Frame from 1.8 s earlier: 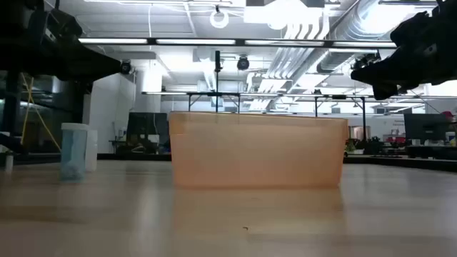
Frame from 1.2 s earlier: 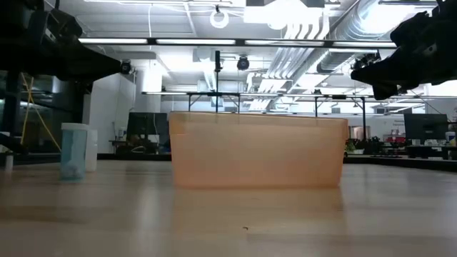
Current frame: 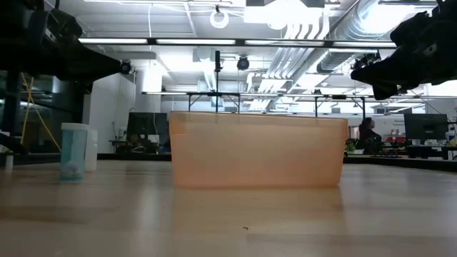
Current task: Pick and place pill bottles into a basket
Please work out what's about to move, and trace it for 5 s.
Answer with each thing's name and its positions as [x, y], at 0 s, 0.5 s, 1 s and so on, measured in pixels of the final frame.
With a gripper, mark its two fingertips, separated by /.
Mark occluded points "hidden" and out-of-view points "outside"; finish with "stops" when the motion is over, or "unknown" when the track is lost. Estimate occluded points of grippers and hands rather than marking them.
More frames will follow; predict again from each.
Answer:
robot's right gripper: [353, 75]/[353, 75] [353, 75]/[353, 75] [353, 75]/[353, 75] [353, 75]/[353, 75] [352, 76]/[352, 76] [351, 77]/[351, 77] [350, 78]/[349, 78] [346, 85]/[346, 89] [344, 62]/[344, 71] [332, 61]/[332, 69] [319, 92]/[321, 97]

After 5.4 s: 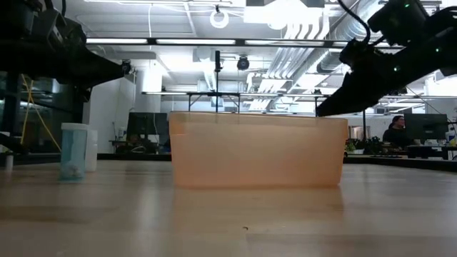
white pill bottle: hidden hidden hidden hidden [303, 127] [279, 101] [256, 106] hidden hidden hidden hidden
robot's right gripper: [316, 112]/[317, 116] [320, 136]/[320, 135] [321, 144]/[321, 142] [319, 141]/[320, 140] [302, 114]/[304, 115] [278, 73]/[280, 77] [256, 96]/[257, 100] [255, 127]/[256, 130] [255, 129]/[257, 131] [240, 92]/[244, 99] [215, 113]/[224, 116]

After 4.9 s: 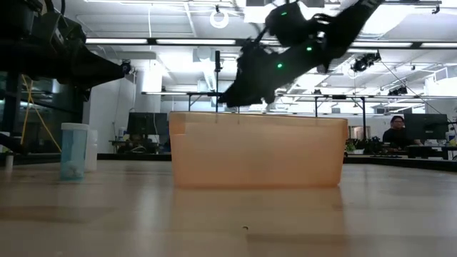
robot's right gripper: [218, 104]/[226, 107] [214, 129]/[224, 132] [215, 137]/[224, 139] [216, 138]/[222, 139] [216, 137]/[221, 138] [199, 112]/[204, 115] [191, 94]/[194, 99] [194, 113]/[197, 118] [194, 117]/[199, 122] [201, 88]/[205, 96] [207, 77]/[211, 85]

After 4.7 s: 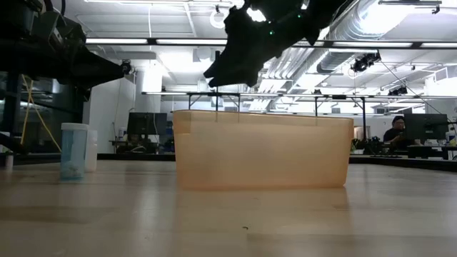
white pill bottle: [87, 151] [87, 151] [87, 151] [87, 151] [87, 151] [88, 150] [99, 140] [127, 99] [155, 65] [186, 70] [206, 91]
robot's left gripper: [123, 76]/[121, 70] [117, 73]/[111, 66] [115, 104]/[93, 87] [109, 122]/[86, 108] [105, 146]/[82, 141] [102, 150]/[82, 147] [111, 136]/[96, 132] [140, 88]/[133, 82] [163, 62]/[158, 56] [197, 65]/[194, 61] [212, 89]/[211, 87]
robot's right gripper: [204, 73]/[208, 82] [207, 79]/[213, 85] [223, 91]/[229, 92] [262, 62]/[266, 69] [265, 66]/[269, 74] [266, 67]/[269, 75] [266, 68]/[269, 75] [266, 69]/[270, 76] [267, 73]/[272, 79] [268, 75]/[272, 81] [270, 81]/[276, 87]

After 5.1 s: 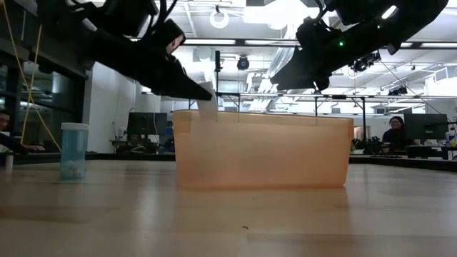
robot's left gripper: [211, 97]/[212, 97] [208, 126]/[209, 125] [207, 129]/[207, 128] [202, 97]/[195, 89] [131, 99]/[105, 85] [116, 116]/[76, 100] [101, 134]/[62, 121] [96, 154]/[59, 145] [97, 154]/[65, 146] [101, 150]/[75, 142] [100, 149]/[78, 142]
robot's right gripper: [271, 82]/[276, 87] [271, 82]/[276, 88] [271, 83]/[276, 88] [271, 83]/[276, 89] [274, 89]/[279, 94] [274, 90]/[280, 95] stops

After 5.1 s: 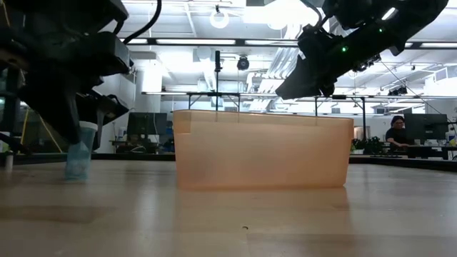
blue pill bottle with white cap: [81, 151] [118, 121] [166, 73] hidden hidden hidden hidden hidden hidden hidden hidden
robot's left gripper: [101, 148]/[80, 142] [125, 135]/[108, 131] [177, 66]/[165, 64] [215, 64]/[208, 63] [228, 113]/[224, 115] [229, 132]/[224, 133] [228, 132]/[224, 134] [228, 132]/[224, 134] [228, 132]/[224, 133] [228, 132]/[224, 133] [234, 123]/[229, 124]

